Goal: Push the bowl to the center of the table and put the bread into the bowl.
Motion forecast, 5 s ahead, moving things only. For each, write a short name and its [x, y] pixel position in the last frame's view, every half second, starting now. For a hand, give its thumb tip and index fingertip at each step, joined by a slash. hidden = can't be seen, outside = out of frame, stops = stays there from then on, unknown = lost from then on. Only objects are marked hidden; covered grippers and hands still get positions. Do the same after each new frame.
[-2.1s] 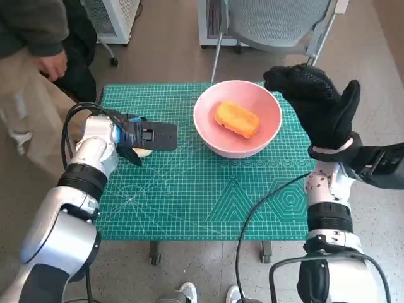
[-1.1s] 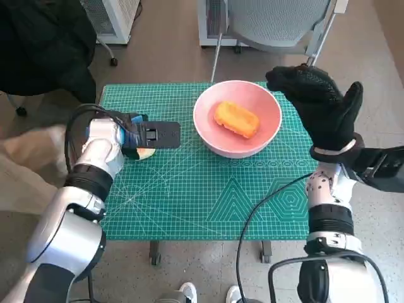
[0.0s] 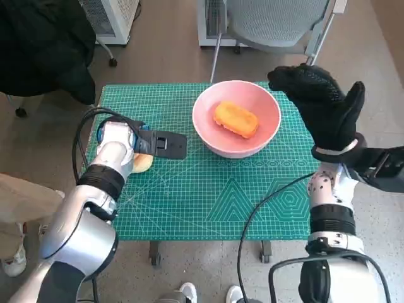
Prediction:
round pale bread bun: [139, 160] [141, 158] [143, 156] [140, 148] [136, 120] [141, 102] [160, 105] [186, 114] hidden [184, 119] [184, 120]
left robot hand: [128, 164]/[143, 147] [129, 160]/[145, 145] [131, 157]/[147, 142] [128, 147]/[146, 134] [122, 120]/[143, 105] [124, 104]/[149, 86] [144, 106]/[168, 91] [172, 114]/[194, 103] [173, 119]/[197, 109] stops
right robot hand: [359, 84]/[270, 82] [357, 86]/[269, 84] [354, 87]/[268, 86] [353, 88]/[268, 87] [353, 87]/[267, 87] [353, 87]/[268, 86] [357, 89]/[270, 85] [363, 91]/[273, 84] [367, 93]/[276, 85] [364, 95]/[273, 88] [362, 98]/[272, 89]

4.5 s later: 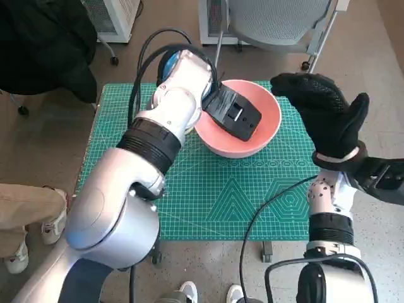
round pale bread bun: [184, 119] [184, 120] [184, 121] [184, 121] [184, 121] [184, 121] [184, 121] [184, 121] [195, 123] [236, 132] [231, 139]
left robot hand: [172, 120]/[196, 110] [172, 120]/[196, 110] [172, 121]/[196, 110] [172, 121]/[196, 110] [172, 121]/[196, 110] [172, 121]/[196, 110] [172, 121]/[196, 110] [172, 121]/[196, 110] [182, 117]/[211, 103] [225, 96]/[269, 63] [237, 85]/[273, 32]
right robot hand: [364, 95]/[273, 88] [362, 98]/[272, 89] [360, 100]/[270, 91] [359, 102]/[270, 92] [360, 104]/[270, 94] [360, 106]/[270, 95] [361, 106]/[270, 95] [361, 105]/[270, 95] [361, 105]/[271, 95] [362, 101]/[273, 92] [365, 100]/[275, 92]

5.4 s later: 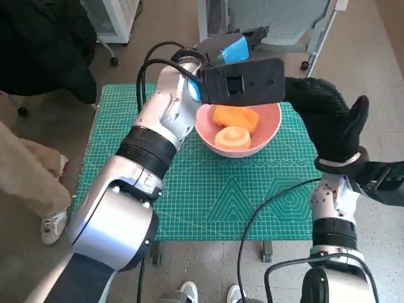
left robot hand: [235, 83]/[268, 30] [232, 82]/[264, 29] [231, 82]/[263, 29] [227, 74]/[254, 22] [230, 49]/[225, 5] [194, 42]/[184, 1] [159, 66]/[155, 11] [142, 96]/[141, 31] [140, 117]/[140, 51] [145, 128]/[146, 63] [148, 135]/[150, 70]
right robot hand: [363, 98]/[273, 90] [362, 97]/[271, 89] [360, 96]/[270, 88] [360, 94]/[274, 89] [359, 94]/[274, 90] [353, 95]/[269, 90] [348, 93]/[264, 89] [345, 91]/[261, 87] [343, 90]/[260, 86] [340, 90]/[259, 85] [339, 90]/[259, 85]

